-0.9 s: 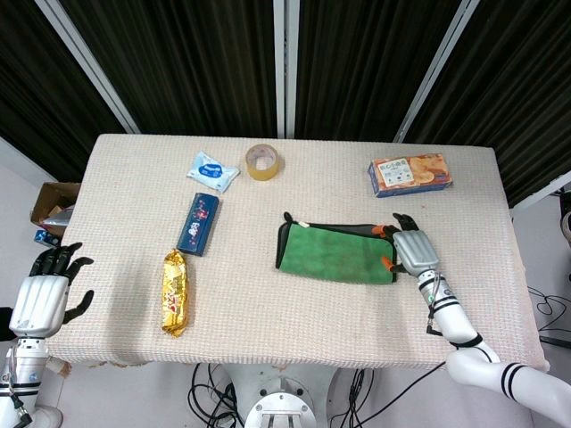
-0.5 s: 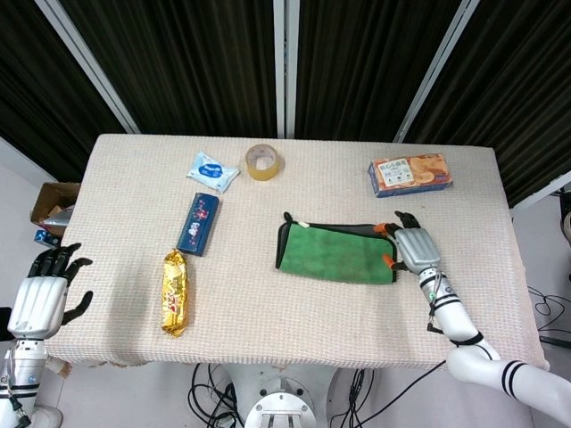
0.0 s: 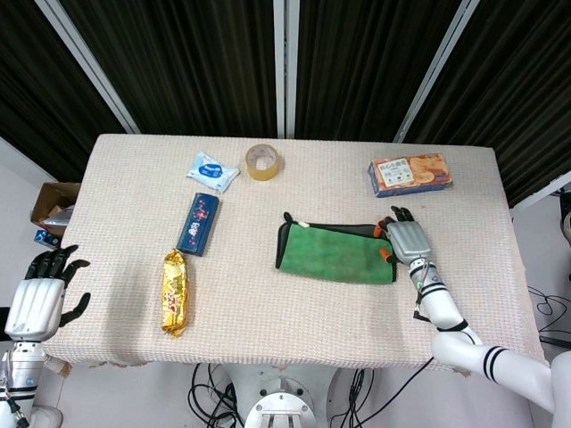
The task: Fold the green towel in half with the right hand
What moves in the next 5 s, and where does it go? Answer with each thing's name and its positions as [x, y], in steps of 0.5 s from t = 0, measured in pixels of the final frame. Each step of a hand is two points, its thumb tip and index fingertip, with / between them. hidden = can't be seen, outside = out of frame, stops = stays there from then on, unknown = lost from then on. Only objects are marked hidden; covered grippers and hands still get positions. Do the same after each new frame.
green towel: [336, 252] [336, 252] [335, 251] [335, 249] [335, 249] [335, 249] [335, 249] [335, 249] [348, 252] [348, 255] [334, 254]
right robot hand: [382, 250]/[376, 235] [379, 249]/[375, 236] [378, 235]/[376, 226] [373, 234]/[367, 220] [385, 242]/[372, 199] [401, 255]/[392, 235] [387, 245]/[379, 238] [386, 243]/[379, 240] [400, 243]/[393, 240] [379, 241]/[372, 235] [322, 245]/[315, 237]

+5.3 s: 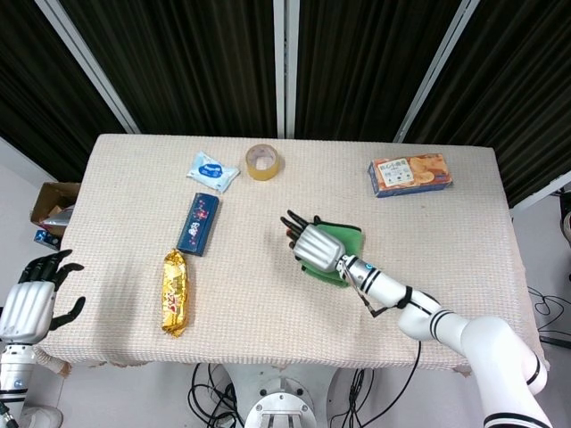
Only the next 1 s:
right robot hand: [298, 251]/[291, 244] [311, 240]/[292, 218] [427, 259]/[425, 212]

